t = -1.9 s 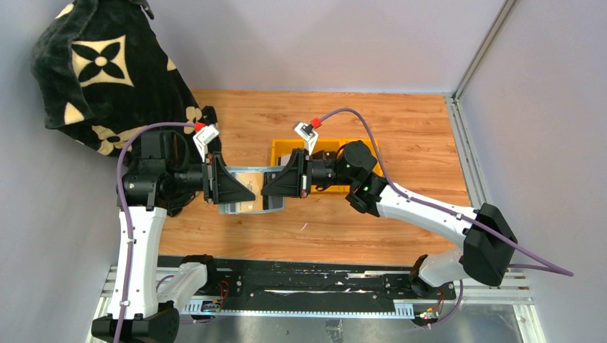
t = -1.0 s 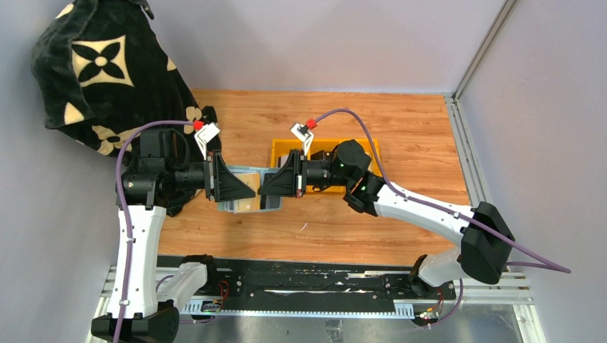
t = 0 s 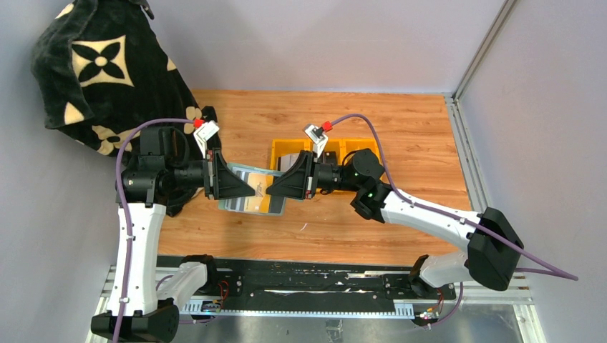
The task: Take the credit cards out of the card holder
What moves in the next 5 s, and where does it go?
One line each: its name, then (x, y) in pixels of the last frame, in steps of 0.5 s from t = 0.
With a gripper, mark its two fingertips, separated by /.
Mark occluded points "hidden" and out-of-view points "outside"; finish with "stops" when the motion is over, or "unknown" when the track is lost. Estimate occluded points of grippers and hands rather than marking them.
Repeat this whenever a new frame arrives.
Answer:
pale green card holder: (252, 190) (253, 188) (251, 186) (250, 186) (251, 186) (249, 180) (246, 174) (246, 173) (246, 173) (253, 189) (254, 210)
gold credit card: (259, 192) (273, 191) (332, 176) (357, 170) (357, 170) (358, 170) (358, 170) (358, 170) hidden hidden hidden
black credit card: (273, 194) hidden (268, 188) (269, 189) (270, 188) (270, 182) (268, 175) (268, 174) (267, 174) (265, 187) (260, 204)
robot's left gripper: (255, 191)/(255, 192) (254, 188)/(255, 189) (251, 186)/(252, 188) (251, 186)/(252, 188) (251, 188)/(252, 190) (249, 179)/(250, 181) (246, 175)/(247, 178) (246, 175)/(247, 177) (236, 168)/(250, 191) (238, 179)/(251, 206) (246, 184)/(254, 207)
robot's right gripper: (266, 190)/(266, 189) (292, 183)/(292, 183) (355, 159)/(355, 159) (361, 162)/(361, 162) (354, 157)/(369, 157) (290, 175)/(294, 165) (271, 197)/(271, 186) (264, 186)/(262, 182) (266, 184)/(266, 184) (283, 199)/(283, 199) (273, 211)/(273, 211)

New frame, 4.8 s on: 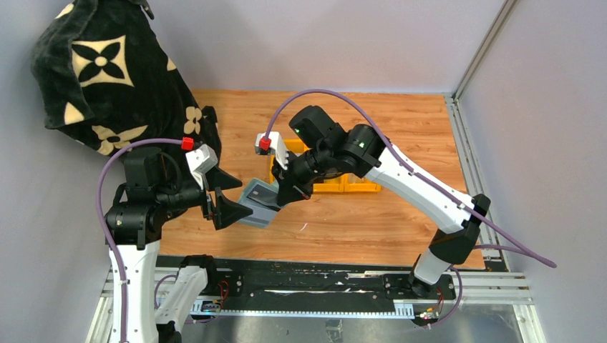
pale green card holder: (259, 203) (248, 214) (248, 204) (248, 196) (248, 198) (258, 205) (267, 209) (268, 215) (265, 215) (258, 206) (249, 181)
black credit card: (265, 197) (254, 207) (255, 198) (256, 190) (253, 191) (257, 198) (263, 205) (263, 211) (259, 211) (254, 203) (249, 177)
robot's left gripper: (242, 183)/(253, 209) (253, 198)/(255, 206) (255, 194)/(255, 195) (253, 190)/(253, 190) (252, 187)/(252, 187) (253, 188)/(256, 200) (256, 201)/(258, 211) (256, 205)/(258, 216) (258, 208)/(258, 212) (257, 198)/(257, 198) (248, 174)/(248, 174)
robot's right gripper: (277, 203)/(277, 203) (268, 213)/(268, 213) (273, 216)/(275, 199) (266, 185)/(263, 178) (265, 186)/(265, 186) (260, 184)/(260, 184) (262, 202)/(262, 202) (260, 202)/(260, 202) (258, 206)/(258, 206) (268, 185)/(272, 176) (265, 179)/(267, 176)

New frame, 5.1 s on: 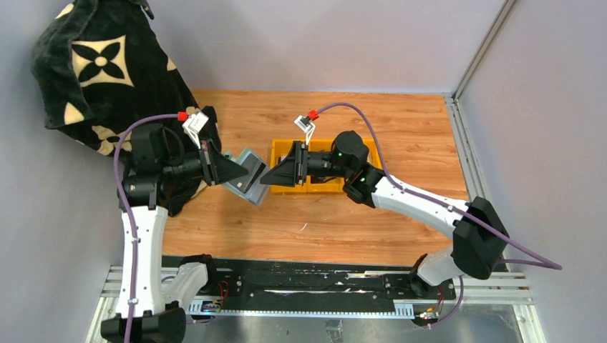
pale green card holder: (248, 176) (250, 172) (252, 165) (251, 166) (250, 166) (248, 163) (247, 167) (246, 170) (247, 172) stops
black credit card: (249, 172) (249, 168) (250, 162) (253, 165) (256, 168) (262, 167) (292, 160) (321, 155) (332, 158) stops
robot's left gripper: (248, 171)/(248, 171) (248, 158)/(248, 158) (249, 159)/(249, 159) (249, 159)/(249, 160) (249, 159)/(249, 159) (247, 154)/(247, 154) (242, 152)/(242, 152) (244, 163)/(244, 163) (245, 163)/(245, 163) (246, 167)/(246, 167) (246, 169)/(246, 169)
robot's right gripper: (260, 180)/(262, 178) (255, 174)/(255, 173) (259, 163)/(258, 163) (260, 163)/(260, 163) (265, 168)/(265, 168) (271, 167)/(271, 167) (294, 158)/(294, 158) (332, 156)/(332, 156) (334, 159)/(334, 159) (327, 154)/(327, 154) (328, 154)/(328, 154)

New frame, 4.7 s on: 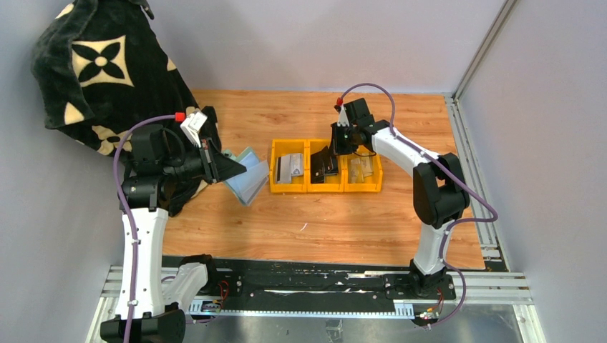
pale green card holder: (248, 176) (248, 176) (250, 180) (252, 184) (251, 187) (253, 188) (255, 190) (258, 191) (259, 189) stops
robot's left gripper: (246, 168)/(246, 168) (246, 169)/(246, 169) (249, 175)/(249, 175) (251, 177)/(251, 177) (250, 180)/(250, 181) (250, 181)/(250, 181) (250, 181)/(250, 181) (250, 182)/(250, 182) (250, 182)/(250, 182) (249, 177)/(249, 177) (248, 173)/(248, 173)
robot's right gripper: (327, 154)/(327, 154) (327, 154)/(329, 154) (313, 139)/(328, 133) (282, 193)/(285, 179) (276, 195)/(277, 178) (274, 190)/(275, 177) (273, 191)/(273, 174) (267, 204)/(258, 184) (266, 210)/(257, 189) (279, 231)/(267, 208) (281, 227)/(274, 214)

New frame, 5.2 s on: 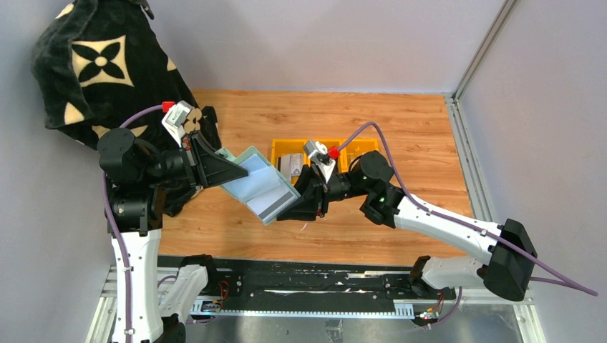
pale green card holder: (260, 185) (257, 181) (254, 177) (256, 180) (258, 183) (256, 181) (254, 179) (254, 179) (257, 186) (260, 192) (263, 199)
robot's left gripper: (248, 170)/(248, 170) (247, 170)/(247, 170) (247, 170)/(247, 170) (247, 169)/(247, 169) (247, 169)/(247, 169) (247, 167)/(247, 167) (247, 170)/(247, 170) (247, 173)/(247, 174) (243, 159)/(247, 177) (248, 185)/(251, 194) (249, 187)/(252, 196)
robot's right gripper: (276, 218)/(274, 211) (272, 201)/(271, 197) (268, 187)/(269, 174) (280, 212)/(276, 201) (280, 208)/(279, 205) (277, 197)/(276, 191) (265, 191)/(263, 169) (258, 188)/(258, 187) (258, 192)/(258, 191) (259, 195)/(259, 194) (259, 201)/(259, 200)

